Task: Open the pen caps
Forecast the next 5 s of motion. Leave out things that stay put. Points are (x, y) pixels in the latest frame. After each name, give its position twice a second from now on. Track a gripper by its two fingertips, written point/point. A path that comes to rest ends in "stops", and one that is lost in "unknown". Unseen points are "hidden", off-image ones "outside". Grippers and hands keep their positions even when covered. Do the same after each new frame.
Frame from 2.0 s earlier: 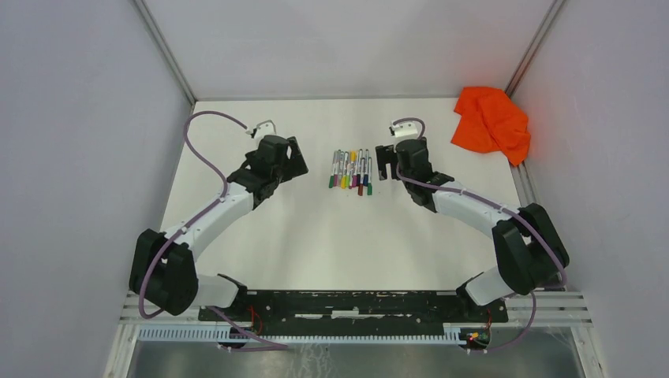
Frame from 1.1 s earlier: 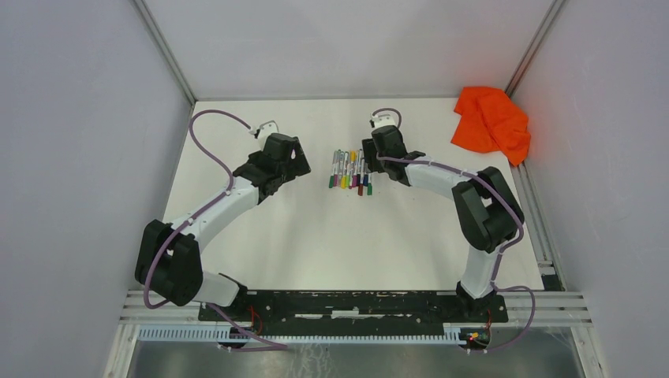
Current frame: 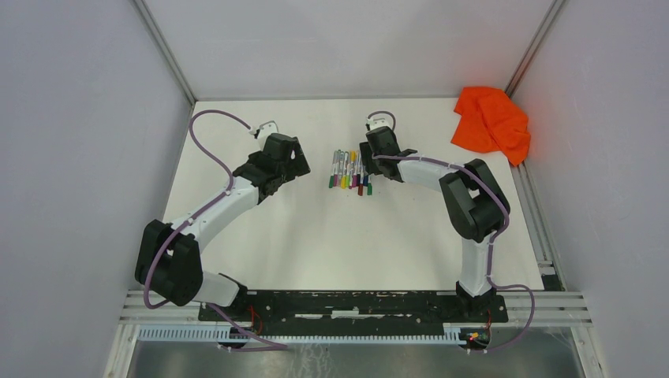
green pen cap: (369, 190) (370, 190) (374, 190) (378, 193) (376, 204) (364, 200) (358, 194) (355, 195) hidden hidden hidden
white pen body with green tip: (369, 171) (370, 171) (371, 171) (372, 173) (371, 183) (360, 179) (356, 175) (353, 175) (353, 177) (353, 182) (352, 183)
robot's left gripper: (276, 174)/(302, 164) (276, 174)/(302, 164) (276, 175)/(302, 165) (288, 174)/(314, 165) (320, 192)/(338, 188) (346, 196)/(359, 196) (351, 200)/(361, 200) (356, 197)/(365, 197) (360, 199)/(361, 199) (359, 208)/(360, 208) (357, 210)/(357, 210)
robot's right gripper: (368, 167)/(385, 163) (369, 169)/(385, 166) (372, 168)/(380, 167) (373, 168)/(373, 168) (369, 182)/(369, 182) (359, 175)/(359, 175) (355, 170)/(355, 170) (352, 172)/(352, 172) (351, 172)/(351, 172) (350, 180)/(352, 180) (351, 182)/(352, 182)

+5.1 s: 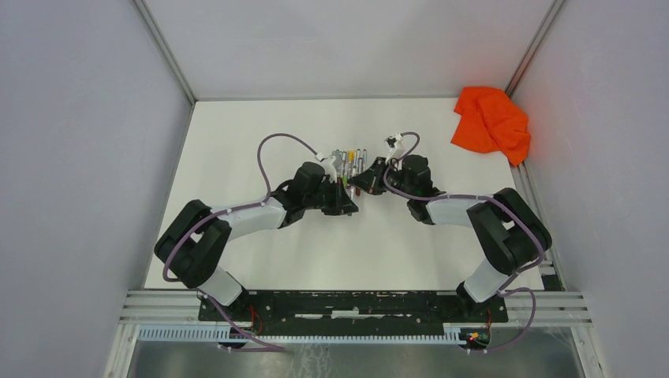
white pen body with green tip: (351, 183) (351, 178) (365, 158) (382, 146) (398, 157) (408, 171) stops
robot's left gripper: (355, 208)/(356, 208) (356, 202)/(356, 202) (357, 216)/(357, 216) (342, 201)/(342, 201) (305, 191)/(306, 191) (304, 182)/(309, 180) (296, 182)/(310, 177) (291, 176)/(309, 170) (291, 171)/(312, 163) stops
robot's right gripper: (351, 180)/(351, 180) (350, 171)/(350, 171) (362, 151)/(362, 151) (377, 136)/(377, 136) (401, 152)/(402, 152) (404, 163)/(409, 163) (404, 164)/(413, 163) (386, 142)/(397, 140) (365, 147)/(375, 144) (363, 155)/(373, 153) (362, 152)/(371, 150)

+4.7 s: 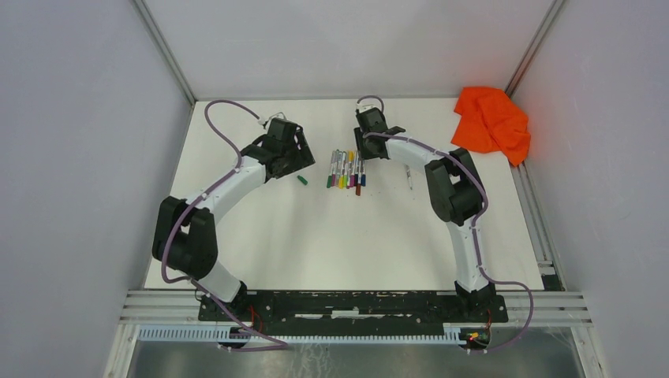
blue pen cap: (364, 180) (364, 180) (372, 180) (379, 191) (373, 194) (365, 196) hidden hidden hidden hidden hidden
white pen body with blue tip: (365, 163) (365, 163) (368, 163) (374, 172) (369, 173) (361, 172) (359, 173) (359, 175) (361, 182) (370, 191) (387, 195)
robot's left gripper: (291, 169)/(311, 161) (292, 167)/(313, 159) (292, 166)/(313, 157) (299, 165)/(319, 157) (336, 182)/(351, 180) (349, 196)/(361, 197) (361, 202)/(371, 203) (366, 204)/(371, 205) (368, 207)/(368, 207) (374, 217)/(374, 217) (388, 223)/(388, 223)
robot's right gripper: (363, 155)/(373, 153) (362, 151)/(371, 149) (366, 154)/(370, 153) (372, 159)/(372, 159) (367, 164)/(368, 164) (358, 161)/(358, 161) (357, 162)/(357, 162) (357, 164)/(358, 164) (361, 168)/(362, 168) (368, 192)/(372, 191) (373, 196)/(377, 195)

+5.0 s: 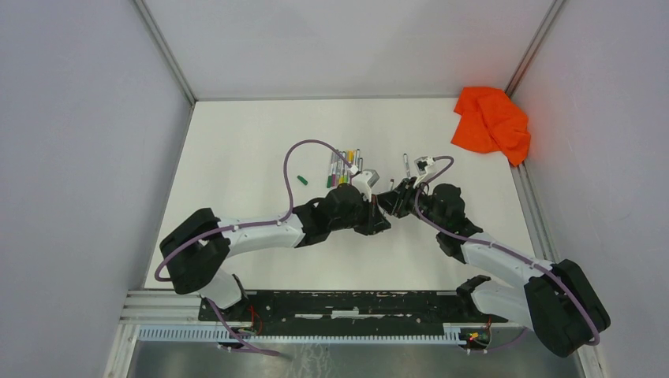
white pen body with blue tip: (388, 195) (380, 194) (376, 194) (381, 183) (391, 162) (410, 168) (418, 168) stops
robot's left gripper: (388, 223)/(388, 223) (381, 221)/(381, 221) (374, 219)/(374, 219) (372, 226)/(372, 226) (342, 194)/(342, 194) (296, 195)/(296, 195) (296, 189)/(298, 188) (295, 189)/(302, 184) (292, 190)/(306, 178) (287, 195)/(302, 181) (286, 194)/(302, 180)
robot's right gripper: (373, 197)/(377, 196) (373, 197)/(378, 196) (370, 195)/(370, 195) (382, 174)/(382, 174) (391, 150)/(391, 150) (416, 160)/(416, 160) (418, 161)/(418, 161) (414, 163)/(419, 163) (412, 163)/(420, 162) (403, 153)/(413, 151) (369, 155)/(378, 153)

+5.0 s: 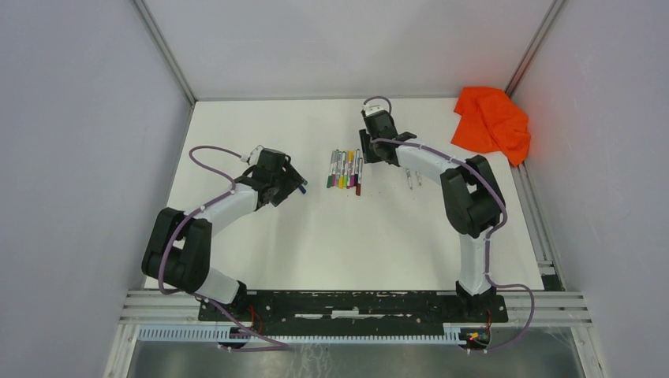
dark red pen cap: (359, 191) (359, 191) (359, 191) (359, 191) (360, 190) (367, 192) (379, 209) (374, 216) (368, 217) (363, 216) hidden
white pen body with red tip: (360, 171) (360, 171) (360, 171) (360, 171) (360, 170) (364, 172) (373, 188) (368, 194) (363, 194) (359, 194) (356, 195)
robot's left gripper: (286, 194)/(302, 181) (286, 191)/(302, 178) (285, 190)/(301, 177) (285, 191)/(301, 178) (285, 191)/(301, 178) (284, 189)/(300, 176) (297, 195)/(317, 183) (327, 201)/(345, 196) (344, 214)/(358, 213) (354, 217)/(365, 217) (361, 217)/(367, 218)
robot's right gripper: (367, 157)/(377, 154) (357, 164)/(367, 162) (358, 164)/(368, 162) (359, 164)/(368, 163) (360, 168)/(368, 166) (365, 170)/(366, 170) (375, 186)/(375, 186) (366, 189)/(366, 189) (359, 190)/(359, 190) (356, 186)/(356, 186) (354, 188)/(354, 188)

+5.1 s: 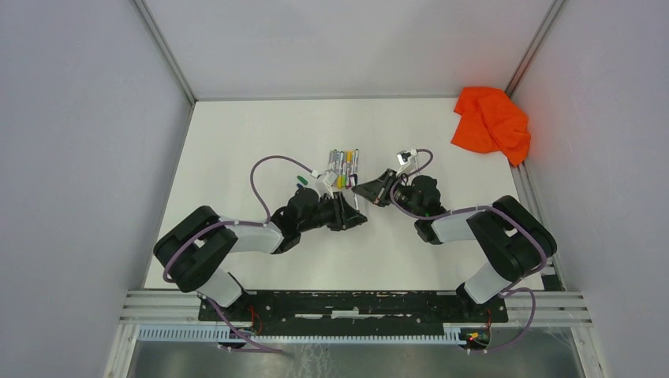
white pen body with red tip: (355, 195) (356, 195) (354, 199) (355, 200) (355, 201) (354, 203) (352, 205) (359, 208) (372, 198) (382, 176) (403, 153)
robot's left gripper: (363, 218)/(367, 218) (363, 220)/(365, 220) (358, 223)/(360, 223) (355, 226)/(357, 226) (357, 226)/(359, 226) (354, 226)/(356, 227) (349, 229)/(351, 229) (350, 237)/(352, 238) (355, 253)/(357, 255) (331, 218)/(334, 218) (298, 191)/(300, 190)
robot's right gripper: (353, 188)/(354, 188) (354, 189)/(354, 189) (353, 193)/(354, 193) (353, 198)/(355, 197) (352, 202)/(355, 201) (352, 203)/(352, 203) (349, 204)/(349, 204) (354, 214)/(354, 214) (369, 198)/(369, 198) (376, 163)/(376, 163) (404, 152)/(404, 152)

